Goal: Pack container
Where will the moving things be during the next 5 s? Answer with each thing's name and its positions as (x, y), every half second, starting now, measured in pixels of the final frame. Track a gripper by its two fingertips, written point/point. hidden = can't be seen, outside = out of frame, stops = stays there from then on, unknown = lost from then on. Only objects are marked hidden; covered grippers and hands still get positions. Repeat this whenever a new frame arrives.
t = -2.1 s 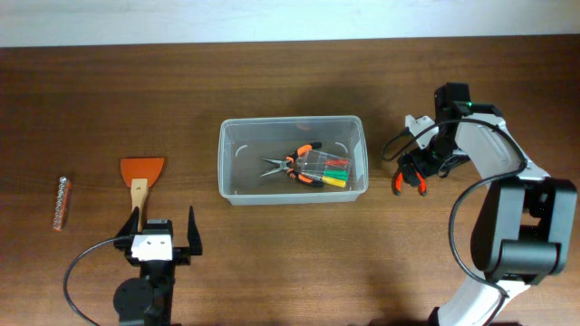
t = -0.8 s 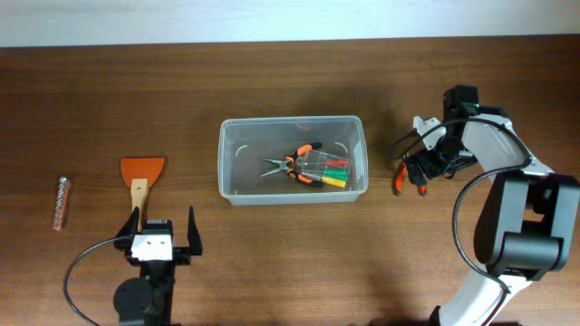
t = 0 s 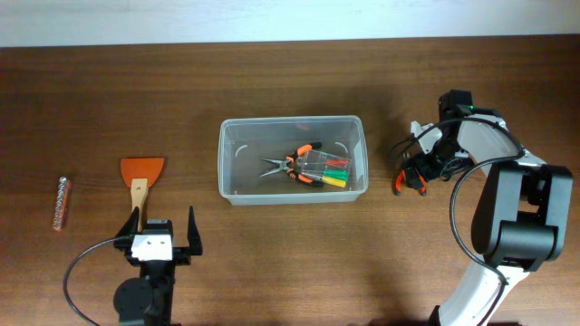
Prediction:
small red-handled cutting pliers: (410, 177) (410, 177) (410, 176) (411, 176) (412, 176) (412, 176) (414, 169) (421, 138) (417, 96) (332, 121) (320, 145)
robot's right gripper: (410, 185)/(444, 172) (411, 182)/(443, 170) (415, 180)/(438, 171) (414, 179)/(431, 171) (413, 176)/(422, 172) (414, 176)/(421, 173) (418, 169)/(419, 169) (424, 147)/(425, 146) (418, 91)/(418, 91) (331, 116)/(331, 116) (323, 140)/(323, 140)

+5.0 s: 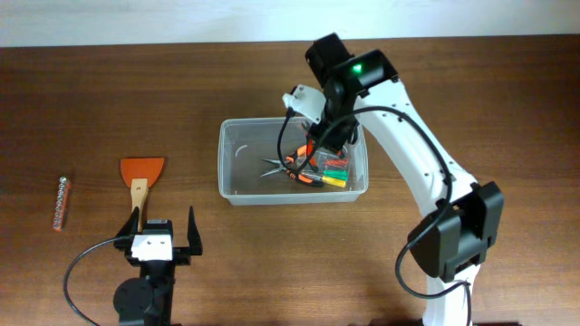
small red-handled cutting pliers: (320, 145) (323, 158) (326, 158) stops
robot's left gripper: (138, 209)/(188, 209) (139, 209)/(189, 209) (139, 209)/(189, 209) (139, 209)/(189, 209) (138, 209)/(188, 209) (139, 209)/(189, 209) (139, 209)/(189, 209) (138, 209)/(188, 209) (138, 208)/(188, 209) (102, 226)/(158, 218) (89, 174)/(142, 167)
robot's right gripper: (323, 140)/(323, 140) (324, 153)/(325, 153) (332, 155)/(332, 155) (329, 158)/(337, 150) (326, 119)/(358, 90) (480, 85)/(535, 83) (512, 111)/(560, 123) (508, 114)/(555, 126) stops

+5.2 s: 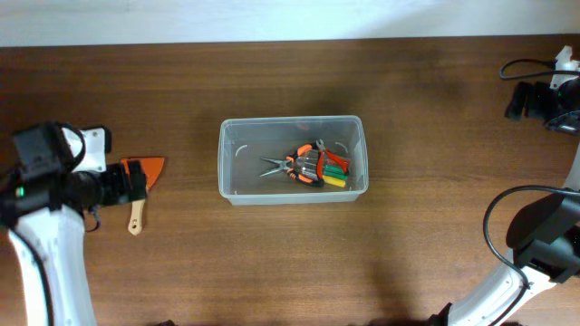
robot's left gripper: (95, 188)/(144, 179) (72, 191)/(123, 182) (78, 184)/(127, 176) (92, 184)/(137, 178) (105, 193)/(148, 191) (103, 197)/(146, 198) (95, 203)/(139, 200) (102, 199)/(144, 196) (108, 201)/(149, 198) (113, 212)/(154, 209) (114, 212)/(155, 209)

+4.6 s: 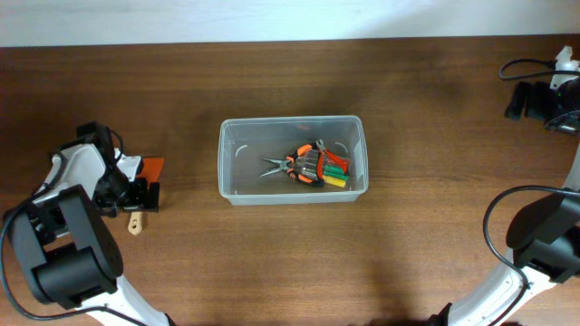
orange scraper with wooden handle: (141, 190) (141, 190) (141, 190) (141, 190) (141, 190) (139, 190) (136, 189) (135, 180) (148, 140) (203, 99) (289, 125)
robot's left gripper: (114, 214)/(154, 211) (114, 212)/(155, 209) (114, 210)/(155, 207) (115, 210)/(153, 207) (124, 209)/(144, 207) (128, 210)/(140, 208) (131, 210)/(137, 210) (132, 209)/(139, 209) (126, 149)/(132, 149) (203, 116)/(209, 119) (273, 139)/(276, 144)

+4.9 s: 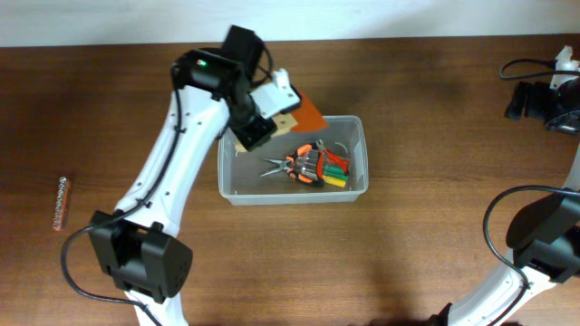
orange scraper with wooden handle: (286, 122) (298, 135) (299, 150) (295, 159) (290, 164) stops
robot's left gripper: (267, 137)/(270, 142) (277, 145)/(280, 150) (278, 157)/(280, 162) (277, 160)/(281, 169) (278, 113)/(291, 135) (166, 66)/(212, 85) (48, 102)/(111, 100) outside/(43, 156) outside/(44, 161) outside/(50, 182) (30, 201)/(72, 195)

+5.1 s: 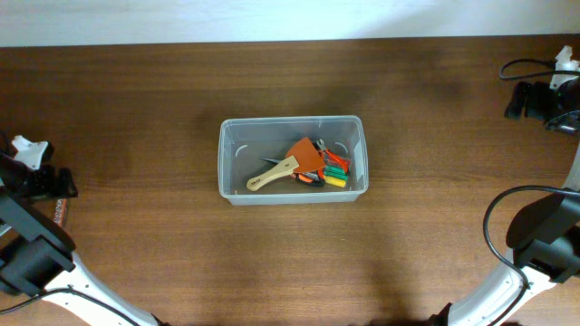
orange rail of metal sockets: (62, 204) (62, 204) (62, 204) (62, 204) (62, 204) (62, 204) (62, 204) (62, 204) (62, 203) (62, 193) (65, 147)
robot's left gripper: (33, 199)/(75, 193) (26, 197)/(69, 191) (32, 193)/(75, 189) (41, 203)/(83, 199) (38, 203)/(80, 202) (33, 205)/(75, 203) (38, 206)/(79, 204) (39, 206)/(78, 204) (52, 205)/(68, 204) (61, 203)/(63, 203) (56, 148)/(59, 148)

